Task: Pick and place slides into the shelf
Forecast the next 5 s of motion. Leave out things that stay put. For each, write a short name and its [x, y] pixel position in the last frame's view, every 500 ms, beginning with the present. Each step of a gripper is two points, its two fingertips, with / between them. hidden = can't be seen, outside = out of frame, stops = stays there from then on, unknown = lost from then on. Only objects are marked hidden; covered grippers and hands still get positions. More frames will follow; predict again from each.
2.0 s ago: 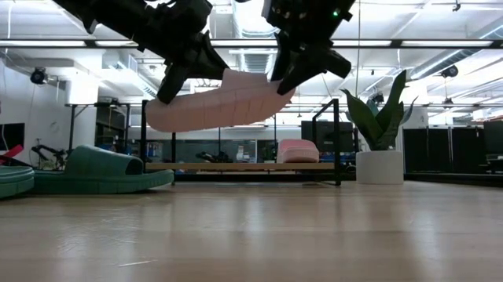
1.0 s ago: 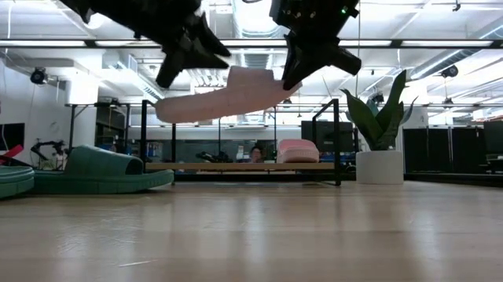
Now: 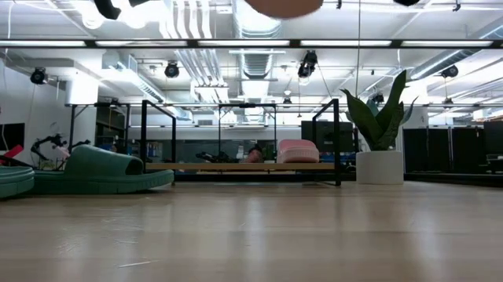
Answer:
pink slide sandal: [275, 0] [286, 0] [286, 0] [288, 0] [281, 0] [271, 0] [250, 0] [231, 18] [238, 32] [242, 30] [245, 31]
robot's left gripper: outside outside outside outside outside outside outside [231, 7]/[231, 12] [245, 27]/[244, 31] [247, 24]/[246, 29] [247, 23]/[246, 28]
robot's right gripper: outside outside outside outside outside outside [304, 19]/[302, 18] [299, 9]/[299, 11] [274, 26]/[275, 27] [256, 28]/[256, 28] [260, 39]/[260, 38]

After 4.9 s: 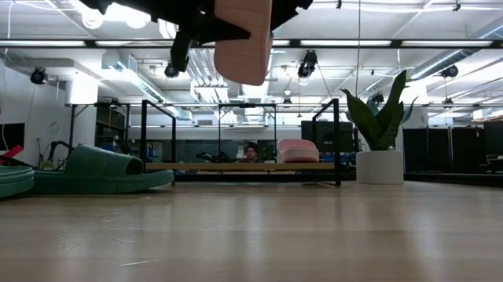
pink slide sandal: [244, 30] [249, 42] [252, 60] [256, 83] [258, 110] [260, 117] [258, 133] [258, 144] [263, 148] stops
robot's left gripper: [247, 23]/[247, 28] [247, 7]/[246, 21] [220, 9]/[214, 20] outside outside outside outside [180, 2]/[175, 1] [180, 2]/[175, 2] [181, 4]/[176, 4] [176, 20]/[173, 22]
robot's right gripper: [260, 38]/[259, 36] [264, 42]/[264, 41] [265, 55]/[265, 55] [263, 76]/[263, 76] [265, 100]/[265, 100] [266, 107]/[266, 107] [263, 120]/[263, 120] [266, 132]/[266, 132] [269, 137]/[268, 132] [271, 131]/[271, 123] [264, 102]/[263, 97]

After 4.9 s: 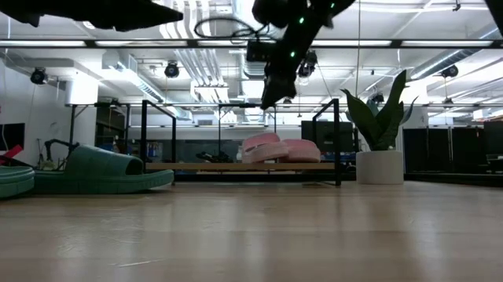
robot's left gripper: [179, 13]/[176, 14] [167, 26]/[163, 29] [166, 24]/[162, 27] [168, 29]/[164, 32] [168, 30]/[165, 33] [169, 32]/[165, 35] [169, 32]/[165, 36] [169, 32]/[165, 36] [168, 37]/[165, 41] stops
robot's right gripper: [262, 108]/[263, 102] [277, 121]/[275, 114] [279, 137]/[274, 126] [276, 149]/[270, 136] [275, 152]/[271, 141] [272, 149]/[271, 146] [266, 133]/[266, 132] [267, 152]/[267, 151] [268, 149]/[268, 148] [272, 155]/[271, 152] [272, 151]/[272, 138]

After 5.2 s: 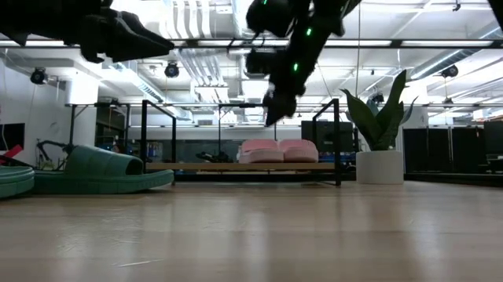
robot's left gripper: [172, 42]/[169, 46] [197, 49]/[198, 52] [226, 79]/[226, 79] [229, 126]/[229, 126] [237, 148]/[237, 148] [241, 149]/[241, 149] [237, 134]/[237, 135] [226, 76]/[225, 76] [181, 47]/[179, 43] [98, 75]/[94, 71] [90, 108]/[84, 108]
robot's right gripper: [268, 126]/[272, 116] [275, 37]/[281, 36] [290, 35]/[293, 34] stops

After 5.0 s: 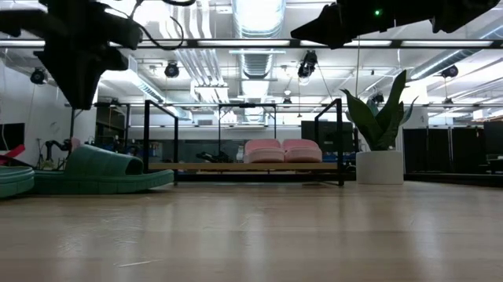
green slide sandal: [97, 173] [97, 173] [97, 173] [101, 173] [106, 173] [112, 164] [124, 127] [136, 88] [148, 71] [162, 57] [187, 55]
robot's left gripper: [90, 108]/[84, 108] [100, 106]/[100, 107] [75, 127]/[81, 125] [82, 150]/[98, 142] [101, 149]/[117, 139] [117, 149]/[122, 146] [138, 103]/[138, 103] [153, 43]/[153, 43] [161, 29]/[161, 29] [160, 25]/[160, 25] [172, 13]/[172, 10]
robot's right gripper: [291, 36]/[295, 34] [291, 36]/[295, 35] [291, 36]/[295, 35] [291, 38]/[295, 37] [291, 39]/[295, 38] [291, 39]/[295, 38] [285, 27]/[287, 25] [284, 9]/outside [238, 60]/[232, 29] [229, 61]/[222, 35] [228, 54]/[228, 51]

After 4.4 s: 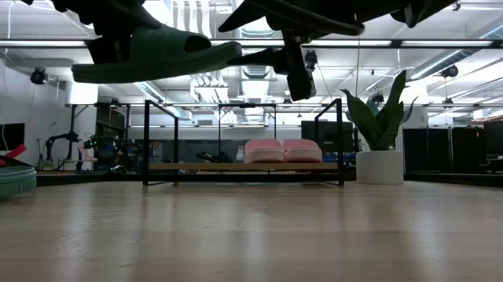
green slide sandal: [156, 57] [182, 55] [208, 53] [229, 50] [232, 48] [231, 43] [234, 43] [232, 31] [230, 11] [234, 10] [235, 13]
robot's left gripper: [161, 24]/[161, 24] [168, 17]/[168, 16] outside outside [187, 8]/[186, 21] [195, 28]/[194, 42] [202, 45]/[201, 51] [199, 33]/[199, 37] [201, 16]/[200, 22] [205, 24]/[205, 30] [205, 25]/[205, 31]
robot's right gripper: [229, 61]/[222, 33] [229, 57]/[227, 50] [245, 56]/[244, 54] [264, 30]/[265, 28] [269, 19]/[269, 18] [267, 17]/[267, 16] [266, 16]/[267, 15] outside outside outside outside

